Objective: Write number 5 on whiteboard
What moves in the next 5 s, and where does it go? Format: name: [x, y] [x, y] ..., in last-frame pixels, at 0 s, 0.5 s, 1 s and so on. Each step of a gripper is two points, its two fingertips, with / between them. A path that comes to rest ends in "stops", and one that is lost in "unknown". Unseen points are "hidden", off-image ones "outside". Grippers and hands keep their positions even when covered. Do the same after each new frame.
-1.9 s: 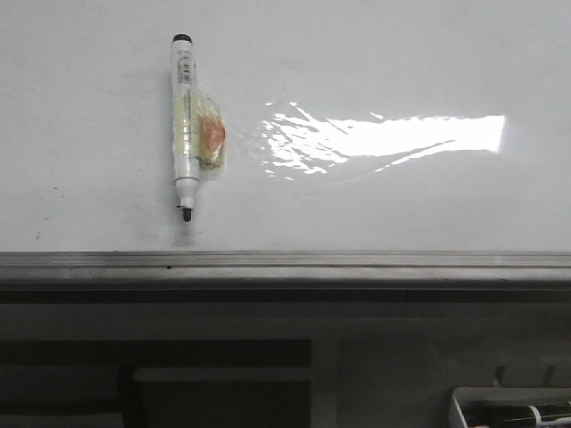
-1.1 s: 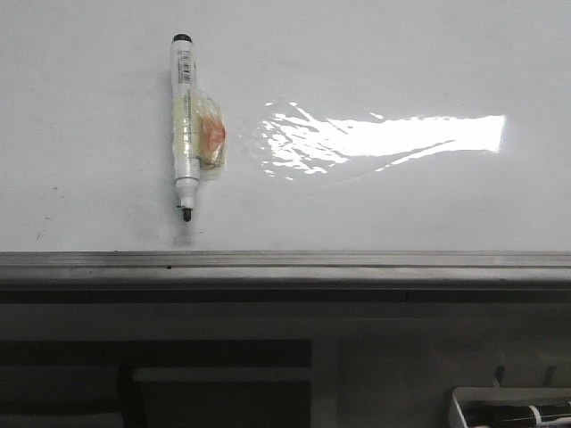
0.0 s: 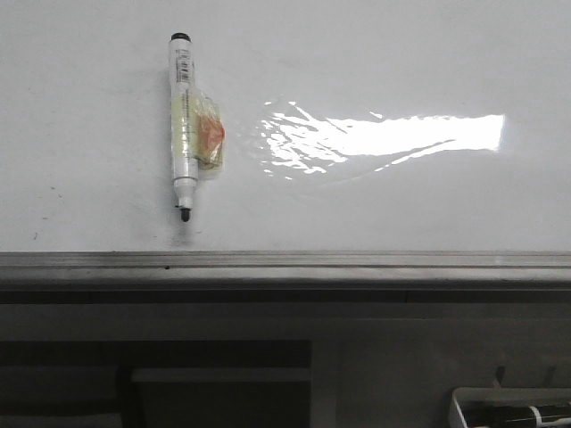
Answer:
white marker with taped magnet: [192, 127] [192, 127] [192, 127] [185, 129] [191, 106] [251, 78] [259, 86] [251, 77] [257, 87] [263, 102] [281, 96]
left black gripper: outside outside [177, 133]/[116, 155] [180, 162]/[137, 180] [190, 174]/[168, 183] [210, 166]/[205, 155] [211, 183]/[219, 164] [210, 181]/[220, 162] [209, 188]/[219, 169] [207, 188]/[213, 171] [206, 177]/[204, 162]
right black gripper: outside outside outside outside outside [416, 37]/[434, 43] [328, 56]/[345, 52] [261, 59]/[277, 51] [218, 89]/[252, 75] [192, 117]/[241, 97] [220, 97]/[266, 84]

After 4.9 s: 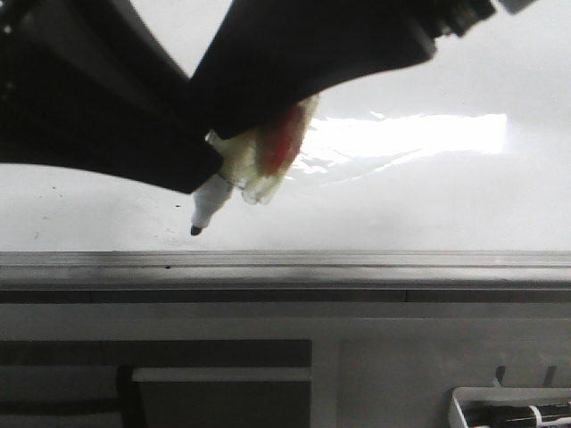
white marker with taped magnet: [269, 114] [326, 25] [339, 4] [350, 16] [349, 51] [365, 83] [399, 141] [377, 91] [358, 50] [360, 46] [391, 33]
right black gripper: [205, 114]/[254, 100] [278, 29]/[314, 20] outside [316, 18]/[346, 12] [310, 55]/[344, 47] [327, 87]/[359, 78] [359, 144]/[393, 135] [339, 94]/[371, 86] [321, 53]/[353, 46] [323, 50]/[355, 42] [360, 37]/[390, 30]

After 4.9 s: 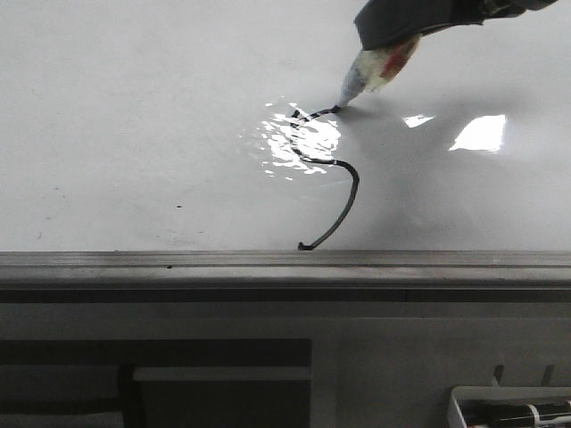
white marker with taped magnet: [393, 36] [380, 23] [366, 11] [297, 16] [272, 12] [279, 21] [232, 13] [230, 15] [231, 12] [221, 32] [201, 68]
left black gripper: outside outside outside [219, 68]/[203, 59] [238, 68]/[213, 63] [253, 90]/[223, 86] [263, 95]/[202, 67] [252, 102]/[196, 71] [259, 83]/[200, 55] [249, 96]/[194, 76] [227, 132]/[182, 121]

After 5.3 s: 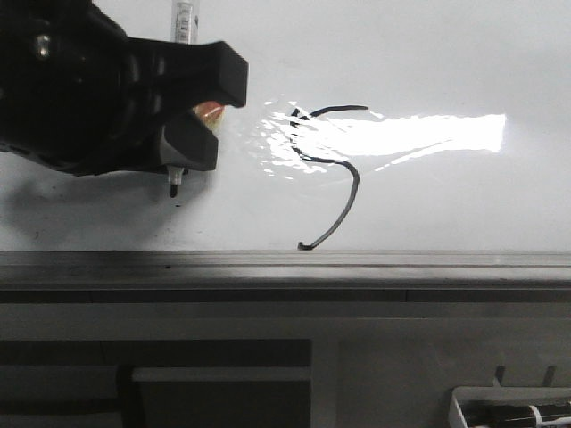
white marker with taped magnet: [190, 89] [193, 91] [201, 111] [208, 140] stops
left black gripper: [214, 153]/[175, 148] [217, 153]/[179, 147] [229, 152]/[189, 146] [233, 95]/[163, 106] [219, 12]/[105, 46] outside outside outside outside outside outside

